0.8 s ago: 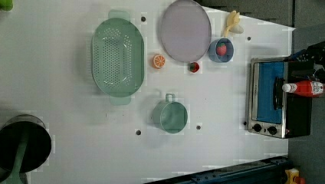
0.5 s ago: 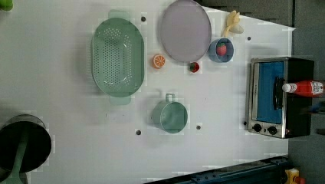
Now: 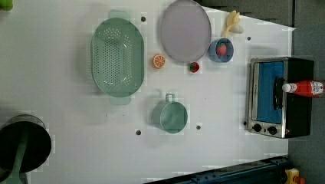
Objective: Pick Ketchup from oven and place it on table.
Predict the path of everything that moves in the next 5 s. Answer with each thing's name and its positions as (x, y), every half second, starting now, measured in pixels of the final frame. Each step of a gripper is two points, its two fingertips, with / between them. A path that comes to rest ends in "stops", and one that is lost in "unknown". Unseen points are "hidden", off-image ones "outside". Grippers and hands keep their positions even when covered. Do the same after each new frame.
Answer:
red ketchup bottle: (306, 88) (306, 88) (306, 88) (306, 88) (305, 89) (308, 90) (316, 89) hidden hidden (257, 81) (233, 94)
black robot gripper: outside outside outside outside (308, 80)/(308, 100) (306, 79)/(307, 99) (313, 78)/(316, 98) outside outside (244, 72)/(268, 83) (223, 84)/(243, 96)

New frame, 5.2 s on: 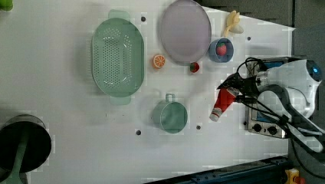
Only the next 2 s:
red ketchup bottle: (225, 99) (219, 99) (212, 99) stops
black robot gripper: (217, 88)/(235, 100) (245, 70)/(263, 89) (272, 51)/(290, 77) outside outside

